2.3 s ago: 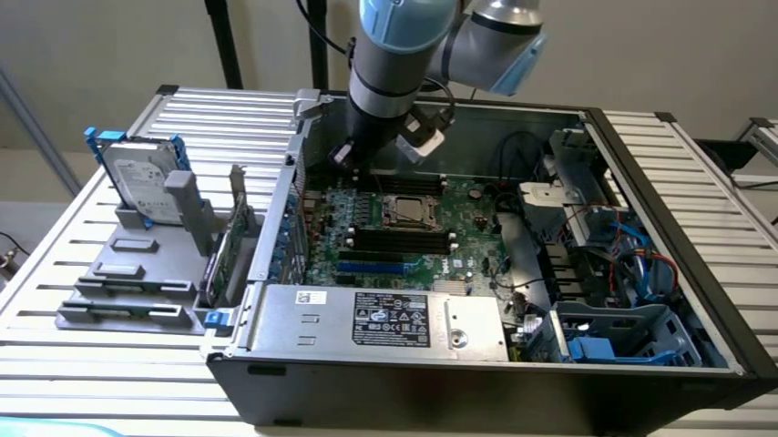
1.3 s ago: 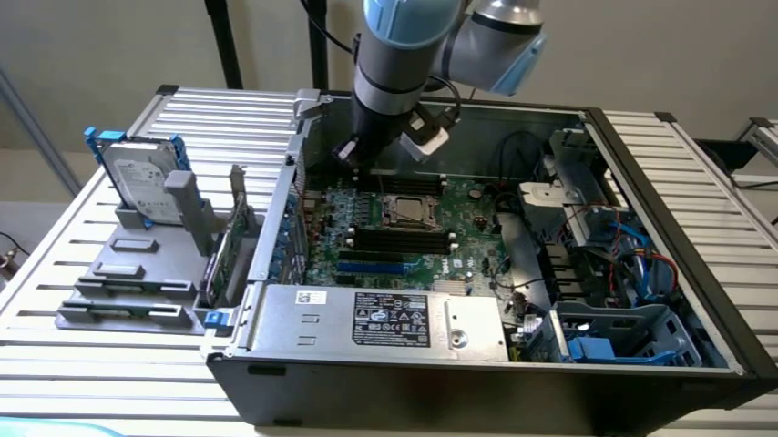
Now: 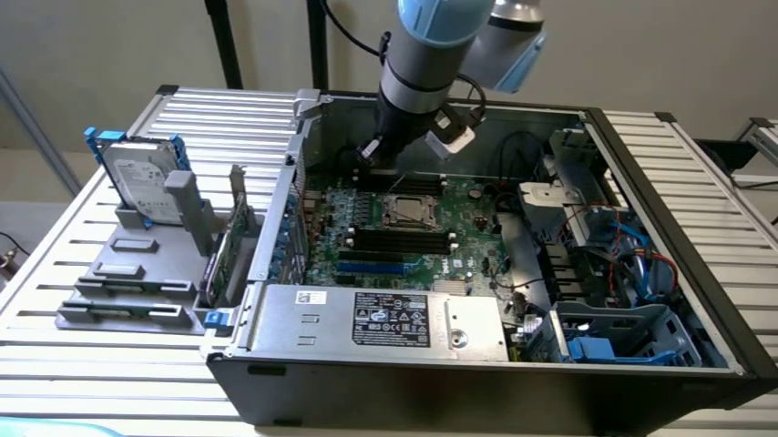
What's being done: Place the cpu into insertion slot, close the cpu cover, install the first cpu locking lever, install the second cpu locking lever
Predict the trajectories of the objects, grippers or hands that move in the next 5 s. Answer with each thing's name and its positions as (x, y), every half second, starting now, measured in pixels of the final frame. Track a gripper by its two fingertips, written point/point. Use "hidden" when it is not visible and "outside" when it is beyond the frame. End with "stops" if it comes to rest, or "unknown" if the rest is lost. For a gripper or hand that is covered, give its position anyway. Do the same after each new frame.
gripper: (386, 165)/(387, 164) (388, 167)/(388, 167) (389, 171)/(390, 171) (388, 174)/(389, 174) (388, 178)/(388, 178) (387, 182)/(387, 182) stops

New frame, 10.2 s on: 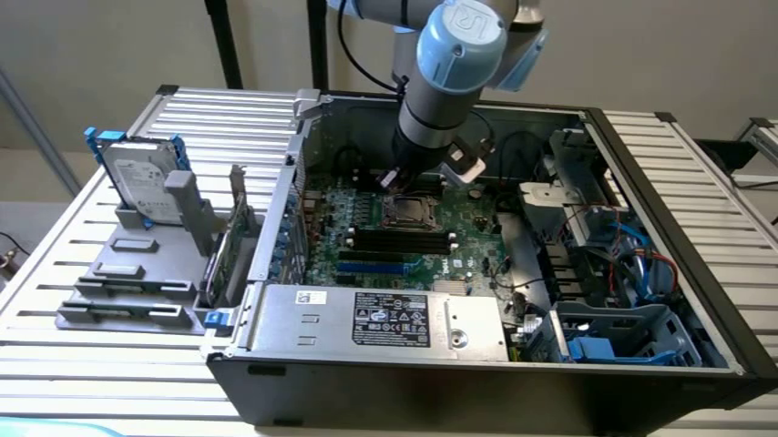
gripper: (401, 192)/(401, 192) (403, 193)/(404, 192) (405, 193)/(406, 193) (407, 193)/(407, 193) (408, 194)/(408, 194) (408, 194)/(408, 194) (409, 195)/(409, 195) (412, 195)/(412, 195) stops

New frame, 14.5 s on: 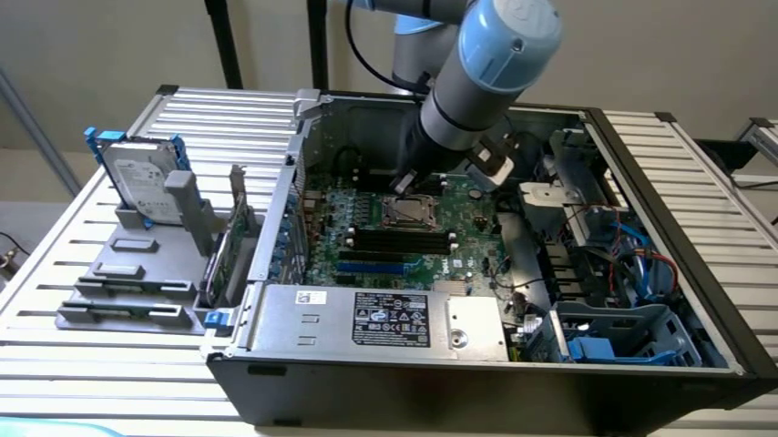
gripper: (407, 192)/(407, 192) (408, 198)/(408, 198) (408, 202)/(409, 202) (406, 207)/(406, 207) (401, 210)/(401, 210) (394, 210)/(395, 209) (390, 210)/(390, 210) (389, 211)/(389, 211) (385, 212)/(386, 212) stops

